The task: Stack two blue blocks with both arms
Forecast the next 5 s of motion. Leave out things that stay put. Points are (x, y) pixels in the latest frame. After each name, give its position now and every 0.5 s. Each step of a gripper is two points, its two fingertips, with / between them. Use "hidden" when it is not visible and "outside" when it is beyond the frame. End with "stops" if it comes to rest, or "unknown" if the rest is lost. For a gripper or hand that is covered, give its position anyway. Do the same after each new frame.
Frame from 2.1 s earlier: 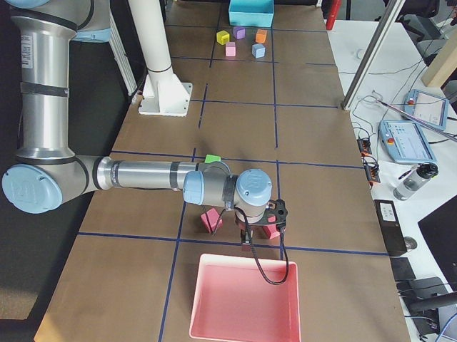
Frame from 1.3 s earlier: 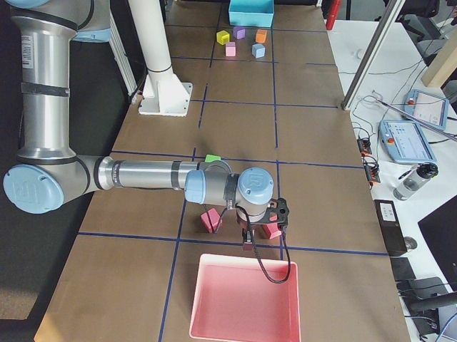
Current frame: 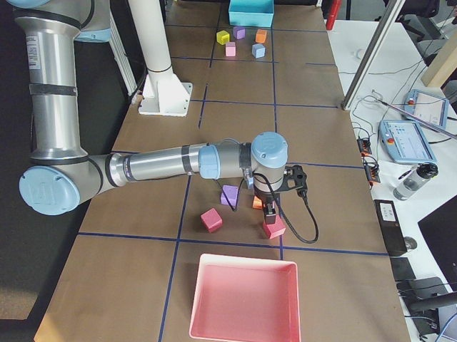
light blue block: (255, 179) (255, 179) (255, 179) (255, 179) (255, 179) (255, 179) (255, 179) (254, 179) (256, 174) (258, 169) (260, 136)
robot's right gripper: (264, 195)/(268, 220) (267, 181)/(272, 204) (269, 157)/(271, 177) (263, 161)/(266, 179) (258, 164)/(261, 181) (255, 167)/(258, 183) (253, 169)/(256, 185) (253, 170)/(256, 186) (253, 171)/(256, 186) (257, 169)/(259, 179) (263, 128)/(264, 136)

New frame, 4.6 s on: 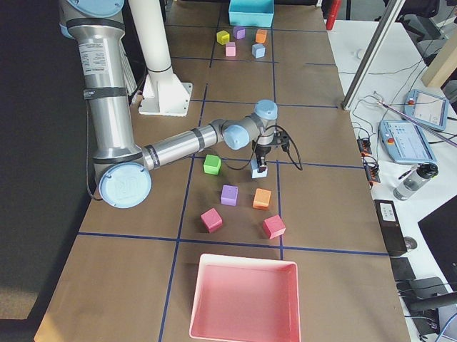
light blue block: (258, 168) (260, 128) (259, 107) (257, 100) (255, 98) stops
robot's left gripper: outside outside outside outside outside outside outside outside outside outside (256, 10)/(259, 17)
robot's right gripper: (258, 164)/(260, 173) (262, 120)/(263, 128) (261, 97)/(260, 103) (258, 95)/(257, 101) (256, 95)/(255, 100) (254, 96)/(253, 102) (256, 87)/(254, 97) (257, 73)/(254, 83) (261, 65)/(259, 76) (272, 83)/(272, 97) (280, 107)/(284, 123)

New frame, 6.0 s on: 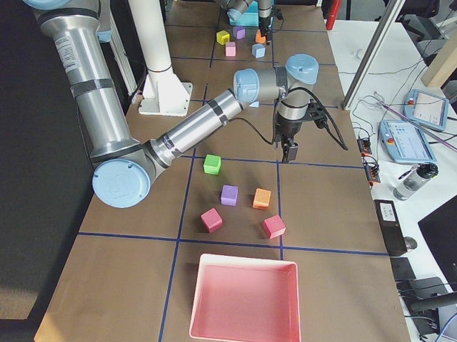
light blue block: (258, 51) (258, 51) (258, 51) (258, 51) (258, 50) (257, 40) (256, 41) (257, 58) (258, 76) (255, 86) (254, 88)
robot's left gripper: (261, 38)/(266, 46) (257, 43)/(262, 51) (255, 45)/(260, 53) (254, 47)/(259, 55) (254, 49)/(257, 55) (252, 41)/(254, 46) (253, 34)/(254, 39) (257, 54)/(257, 59) (256, 74)/(255, 80) (254, 85)/(253, 91) (252, 87)/(251, 93)
robot's right gripper: (277, 142)/(285, 162) (277, 143)/(284, 163) (277, 144)/(284, 164) (277, 144)/(284, 164) (277, 145)/(284, 165) (273, 150)/(279, 171) (268, 162)/(271, 184) (256, 182)/(258, 206) (254, 187)/(255, 212) stops

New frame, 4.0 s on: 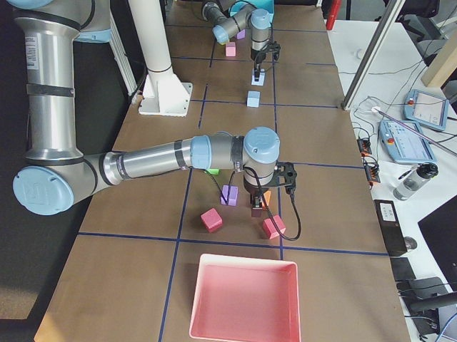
light blue block: (258, 78) (255, 87) stops
robot's left gripper: (256, 75)/(255, 82) (253, 85)/(253, 91) (252, 87)/(251, 93) (253, 88)/(252, 94) (254, 88)/(253, 94) (255, 84)/(253, 95) (256, 74)/(255, 85) (254, 50)/(253, 60) (260, 23)/(258, 31) outside/(264, 3) outside
robot's right gripper: (254, 187)/(255, 212) (254, 187)/(255, 212) (256, 186)/(257, 211) (256, 186)/(258, 210) (256, 185)/(258, 210) (257, 185)/(258, 210) (257, 185)/(258, 210) (251, 196)/(251, 221) (247, 215)/(247, 241) (248, 216)/(248, 242) (252, 210)/(253, 235)

